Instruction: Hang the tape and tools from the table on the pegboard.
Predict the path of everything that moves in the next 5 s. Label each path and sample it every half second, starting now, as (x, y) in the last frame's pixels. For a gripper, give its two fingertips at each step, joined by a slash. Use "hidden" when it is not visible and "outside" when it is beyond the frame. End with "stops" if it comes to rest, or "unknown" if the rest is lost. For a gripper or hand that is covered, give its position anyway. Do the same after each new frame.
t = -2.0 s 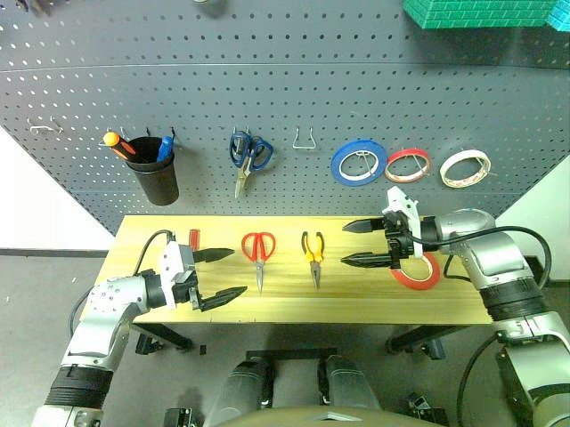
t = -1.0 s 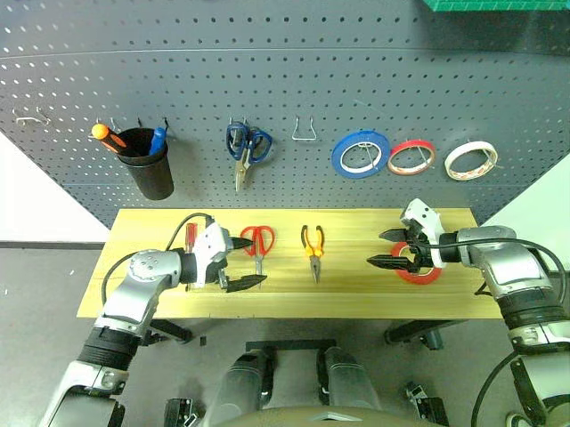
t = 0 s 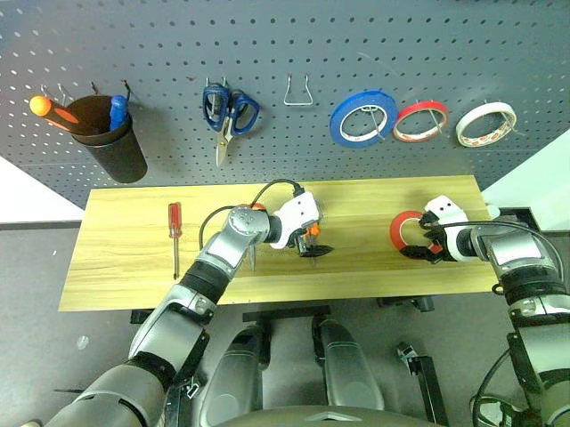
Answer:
wide red tape roll: (417, 234) (419, 236) (413, 228) (414, 232) (417, 189) (419, 149) (394, 145) (389, 149) (384, 156) (388, 159) (397, 149)
orange-handled pliers: (311, 230) (312, 227) (310, 226) (310, 226) (308, 237) (302, 246) (297, 246) (298, 247) (298, 247) (301, 250) (304, 243)
red-handled scissors: (250, 230) (252, 228) (250, 228) (250, 228) (252, 238) (246, 252) (242, 253) (243, 253) (242, 253) (247, 253) (248, 246)
red-handled screwdriver: (175, 234) (176, 231) (175, 231) (176, 231) (183, 243) (178, 256) (174, 260) (175, 260) (175, 260) (181, 259) (181, 252)
left gripper: (322, 222)/(335, 249) (313, 223)/(328, 250) (310, 224)/(325, 251) (295, 221)/(305, 255) (281, 207)/(291, 248) (264, 176)/(278, 217) (266, 170)/(282, 210) (264, 175)/(280, 214) (260, 182)/(277, 221) (245, 217)/(261, 249) (225, 231)/(245, 255)
right gripper: (419, 222)/(399, 251) (400, 219)/(385, 246) (400, 228)/(395, 240) (403, 238)/(396, 246) (407, 200)/(397, 211) (406, 163)/(395, 173) (384, 158)/(373, 166) (386, 163)/(368, 180) (388, 181)/(367, 204) (362, 214)/(340, 230) (339, 220)/(316, 230)

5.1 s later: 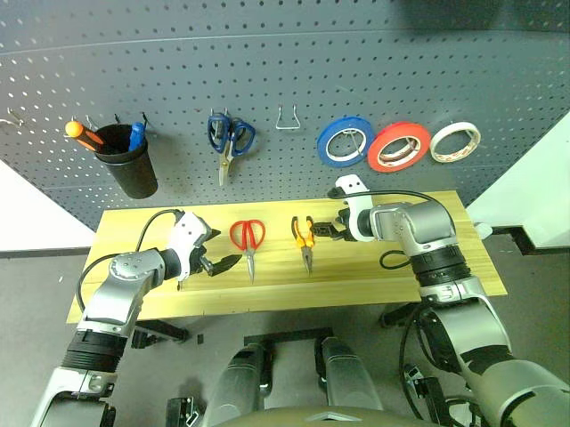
wide red tape roll: (399, 147) (419, 124) (425, 115) (427, 115) (428, 115) (431, 125) (415, 144) (393, 161) (391, 163) (389, 163) (385, 164)
orange-handled pliers: (305, 241) (306, 225) (305, 220) (304, 218) (304, 212) (300, 189) (283, 128) (277, 49) (277, 67) (283, 97) (284, 118)
red-handled scissors: (248, 245) (246, 227) (244, 222) (244, 222) (244, 221) (250, 224) (251, 235) (247, 246) (245, 250) stops
red-handled screwdriver: (181, 250) (173, 231) (168, 226) (168, 226) (168, 225) (175, 225) (180, 236) (179, 249) (177, 255) stops
left gripper: (221, 232)/(242, 255) (226, 231)/(246, 254) (226, 231)/(245, 255) (224, 234)/(243, 258) (222, 228)/(243, 253) (209, 208)/(231, 237) (185, 175)/(209, 211) (160, 135)/(190, 171) (157, 141)/(187, 171) (164, 151)/(194, 181) (171, 173)/(201, 198)
right gripper: (335, 220)/(311, 229) (319, 216)/(297, 224) (315, 212)/(292, 220) (309, 211)/(290, 219) (309, 211)/(299, 218) (307, 189)/(295, 199) (295, 130)/(277, 144) (286, 54)/(263, 60) (282, 75)/(263, 78) (292, 99)/(273, 106) (306, 98)/(280, 116)

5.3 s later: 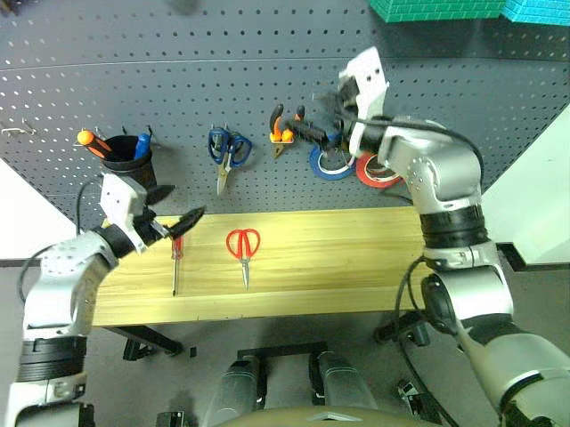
wide red tape roll: (383, 165) (394, 164) (404, 157) (417, 136) (419, 129) (421, 121) (423, 121) (419, 127) (409, 138) (399, 149) (398, 151)
orange-handled pliers: (285, 131) (291, 130) (300, 117) (304, 91) (303, 82) (302, 73) (304, 72) (301, 81) (299, 95) (298, 109) (297, 112)
red-handled scissors: (243, 253) (248, 251) (251, 243) (249, 230) (244, 226) (238, 222) (229, 226) (222, 211) (215, 182) (209, 149) (223, 149)
red-handled screwdriver: (176, 256) (181, 254) (184, 246) (178, 230) (175, 227) (171, 224) (172, 223) (173, 227) hidden hidden hidden
left gripper: (175, 186)/(206, 207) (200, 209)/(234, 214) (219, 233)/(254, 235) (225, 240)/(256, 245) (230, 238)/(249, 240) (234, 235)/(243, 236) (224, 238)/(230, 240) (212, 228)/(219, 230) (207, 203)/(215, 205) (203, 174)/(212, 177) (204, 174)/(225, 178)
right gripper: (314, 98)/(284, 123) (297, 186)/(289, 222) (312, 195)/(309, 228) (319, 203)/(320, 238) (322, 202)/(323, 237) (324, 202)/(326, 236) (327, 196)/(326, 230) (338, 178)/(339, 214) (343, 155)/(344, 193) (345, 131)/(345, 170) (348, 130)/(346, 170)

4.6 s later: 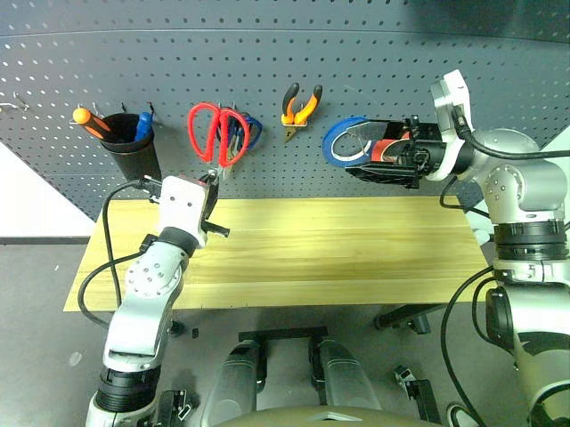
wide red tape roll: (399, 149) (398, 151) (396, 152) (396, 154) (400, 155) (418, 146) (440, 126) (442, 123) (436, 120) (437, 121) (433, 128)
orange-handled pliers: (298, 110) (297, 113) (296, 116) (296, 117) (297, 117) (312, 101) (324, 71) (324, 68) (316, 67) (317, 67) (317, 76)
red-handled scissors: (216, 150) (224, 149) (233, 147) (234, 148) (234, 149) (242, 133) (243, 109) (241, 105) (232, 105) (234, 105) (238, 111)
red-handled screwdriver: hidden hidden hidden (181, 246) (183, 246) (185, 233) (182, 218) (180, 216) (179, 220) (170, 228) (155, 227)
left gripper: (208, 174)/(217, 177) (203, 173)/(227, 178) (198, 173)/(237, 179) (182, 219)/(221, 224) (154, 238)/(194, 240) (146, 232)/(183, 234) (163, 206)/(195, 206) (164, 204)/(193, 205) (174, 209)/(184, 209) (167, 215)/(177, 216) (154, 210)/(165, 212)
right gripper: (346, 130)/(345, 169) (349, 130)/(346, 170) (352, 131)/(347, 171) (329, 173)/(328, 213) (288, 201)/(286, 236) (273, 191)/(268, 222) (276, 196)/(271, 225) (286, 199)/(281, 230) (284, 184)/(275, 216) (285, 180)/(280, 215) (298, 159)/(297, 198)

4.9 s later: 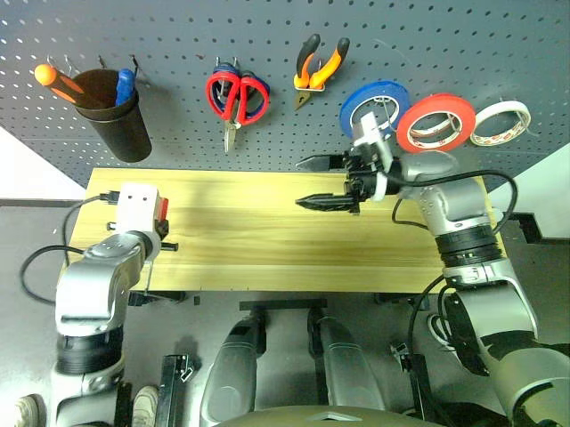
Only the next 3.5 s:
wide red tape roll: (436, 124) (424, 144) (408, 160) (400, 169) stops
orange-handled pliers: (318, 70) (314, 99) (306, 117) (303, 129) stops
red-handled scissors: (236, 107) (244, 130) (242, 147) (242, 157) stops
red-handled screwdriver: (157, 237) (146, 187) (118, 95) (97, 53) (111, 76) (125, 101) (138, 125) (147, 140)
left gripper: (156, 220)/(167, 222) (145, 173)/(159, 176) (112, 80)/(129, 79) (89, 34)/(104, 31) (107, 62)/(121, 63) (142, 111)/(161, 122) (177, 159)/(201, 182) (204, 203)/(227, 233)
right gripper: (296, 165)/(295, 202) (306, 138)/(308, 181) (308, 111)/(309, 159) (308, 103)/(306, 151) (310, 108)/(308, 155) (316, 128)/(313, 171) (321, 147)/(319, 187) (321, 173)/(320, 209)

